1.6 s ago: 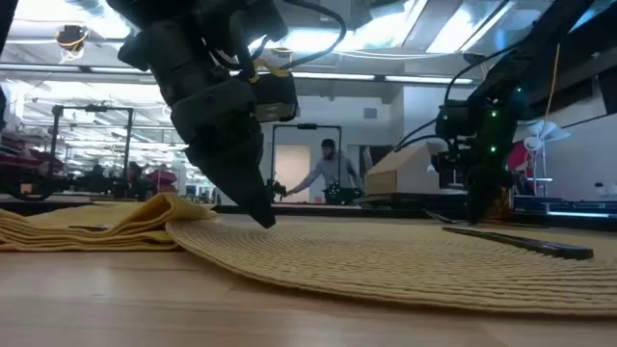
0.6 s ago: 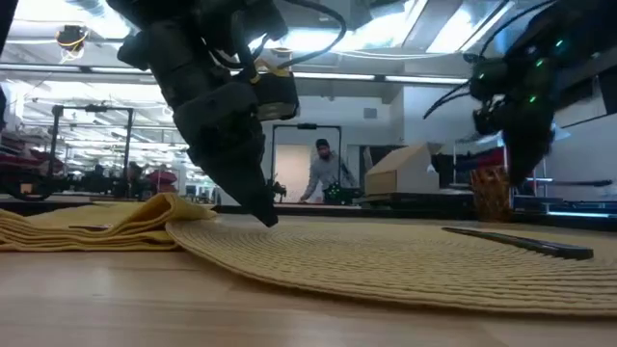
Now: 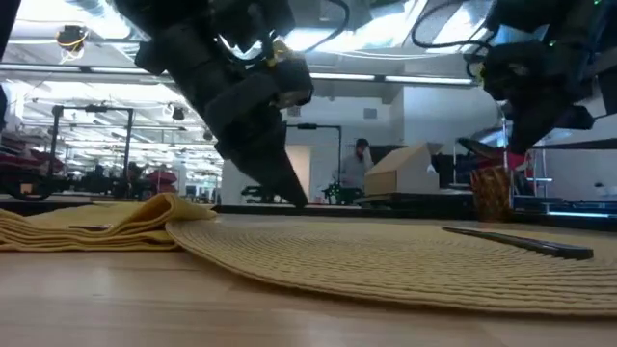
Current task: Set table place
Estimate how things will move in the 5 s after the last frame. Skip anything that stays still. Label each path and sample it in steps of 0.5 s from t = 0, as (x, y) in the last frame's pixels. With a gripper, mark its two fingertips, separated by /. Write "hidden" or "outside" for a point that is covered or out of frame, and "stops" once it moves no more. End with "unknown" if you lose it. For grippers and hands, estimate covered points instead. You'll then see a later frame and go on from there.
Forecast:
metal spoon: (545, 148) (539, 186) (533, 225) (535, 227) (538, 225) (528, 230) stops
left gripper: (300, 207)/(306, 203) (302, 204)/(307, 200) (303, 201)/(309, 197) (303, 200)/(309, 197) (303, 200)/(308, 197) (303, 200)/(309, 197) (304, 195)/(310, 191) (289, 142)/(295, 138) (223, 164)/(228, 162) (177, 173)/(183, 173) (129, 205)/(153, 204)
right gripper: (518, 153)/(511, 151) (525, 194)/(517, 192) (532, 236)/(523, 232) (540, 233)/(530, 230) (540, 230)/(530, 227) (545, 229)/(522, 224) (519, 218)/(499, 215) (490, 172)/(481, 171) (447, 147)/(442, 145) (424, 143)/(420, 141) (410, 141)/(405, 139)

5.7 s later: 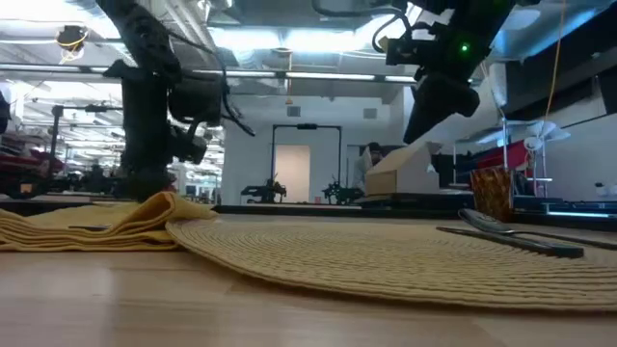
white plate with yellow rim: hidden (152, 208) (154, 206) (174, 195) (199, 183) (207, 180) (261, 138) (296, 135) (323, 145) (350, 155) (360, 160)
left gripper: (135, 212)/(159, 210) (138, 212)/(150, 210) (139, 210)/(147, 209) (171, 191)/(174, 187) (193, 165)/(196, 161) (197, 159)/(200, 155) (241, 107)/(243, 104) (271, 103)/(273, 99) (294, 114)/(296, 109) (318, 124)/(320, 118) (328, 130)/(330, 124)
right gripper: (409, 144)/(404, 142) (403, 141)/(398, 138) (401, 139)/(396, 136) (400, 138)/(395, 135) (392, 147)/(388, 144) (406, 139)/(400, 135) (431, 124)/(426, 120) (438, 122)/(434, 118) (441, 124)/(437, 120) stops

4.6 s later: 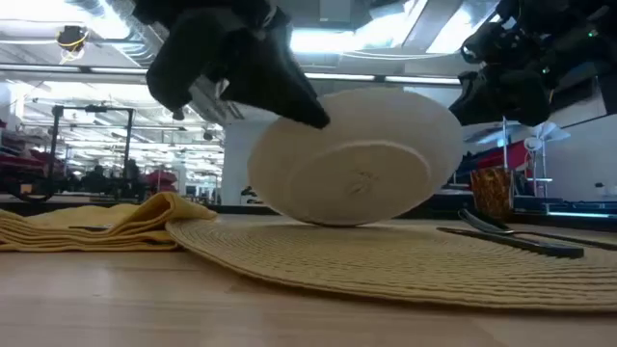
white plate with yellow rim: (356, 157) (361, 161) (366, 165) (367, 189) (364, 226) (364, 226) (364, 226) (364, 226) (365, 226) (366, 226) (358, 224)
metal table knife: (518, 242) (518, 242) (518, 242) (518, 242) (518, 242) (518, 242) (518, 242) (518, 242) (518, 242) (520, 243) (499, 239)
left gripper: (323, 126)/(325, 120) (329, 131)/(332, 124) (335, 135)/(339, 129) (339, 136)/(326, 100) (341, 135)/(301, 50) (337, 167)/(324, 134) (326, 195)/(330, 192) (317, 207)/(322, 204) (323, 210)/(328, 207) (322, 216)/(327, 213) (323, 217)/(328, 214)

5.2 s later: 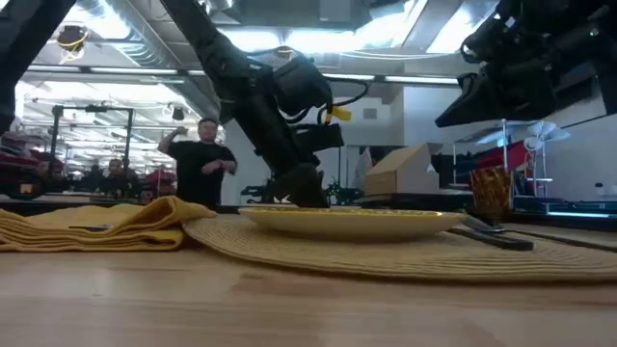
metal fork: (98, 227) (98, 227) (98, 227) (98, 227) (98, 227) (98, 227) (100, 224) hidden hidden hidden (81, 221)
left gripper: (324, 217)/(329, 214) (329, 197)/(333, 194) (256, 180)/(261, 178) (199, 184)/(204, 183) (150, 202)/(157, 202) (114, 217)/(122, 216) (123, 217)/(131, 216) (118, 215)/(125, 214) (103, 218)/(111, 216) (88, 220)/(96, 218) (73, 223)/(82, 221)

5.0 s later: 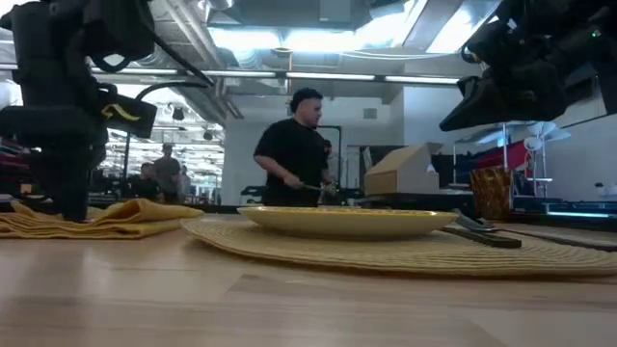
metal spoon: (520, 232) (520, 232) (520, 232) (510, 232) (493, 231) (477, 231) (470, 230) stops
white plate with yellow rim: (348, 222) (348, 222) (348, 222) (339, 221) (323, 220) (307, 219) (301, 219) stops
round woven yellow placemat: (405, 244) (405, 244) (405, 244) (392, 243) (371, 241) (350, 239) (341, 238) stops
metal table knife: (477, 236) (477, 236) (477, 236) (464, 236) (443, 235) (421, 234) (413, 234) stops
left gripper: (73, 223)/(82, 221) (143, 205)/(151, 203) (202, 209)/(209, 206) (221, 214)/(227, 211) (217, 210)/(224, 207) (214, 207)/(220, 204) (169, 200)/(179, 198) (97, 192)/(113, 190) (96, 206)/(112, 204) (105, 202)/(120, 200) (130, 168)/(136, 166)
right gripper: (443, 130)/(440, 126) (443, 130)/(440, 126) (443, 130)/(440, 126) (443, 130)/(440, 126) (443, 130)/(440, 126) (443, 130)/(440, 126) (444, 131)/(441, 128) (446, 134)/(442, 130) (448, 136)/(444, 132) (445, 130)/(441, 126) (450, 114)/(446, 110)

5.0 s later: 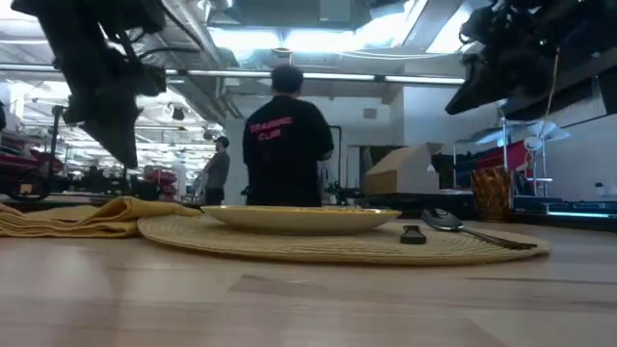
metal spoon: (470, 230) (470, 230) (470, 230) (481, 231) (489, 232) (501, 232) stops
white plate with yellow rim: (301, 219) (301, 219) (301, 219) (309, 219) (316, 220) (329, 220) (333, 221) stops
round woven yellow placemat: (341, 238) (341, 238) (341, 238) (353, 239) (361, 239) (379, 240) (386, 240) stops
metal table knife: (413, 234) (413, 234) (413, 234) (423, 235) (431, 235) (446, 235) (452, 235) stops
left gripper: (130, 168)/(136, 166) (129, 159)/(135, 157) (129, 159)/(135, 157) (129, 159)/(135, 157) (129, 159)/(135, 157) (129, 159)/(135, 157) (134, 157)/(140, 155) stops
right gripper: (450, 114)/(446, 110) (472, 183)/(466, 179) (498, 231)/(491, 228) (512, 234)/(503, 231) (520, 235)/(511, 232) (528, 234)/(519, 232) (495, 206)/(487, 203) (469, 208)/(461, 206) (451, 218)/(443, 216) (447, 219)/(440, 217) (443, 218)/(437, 215)

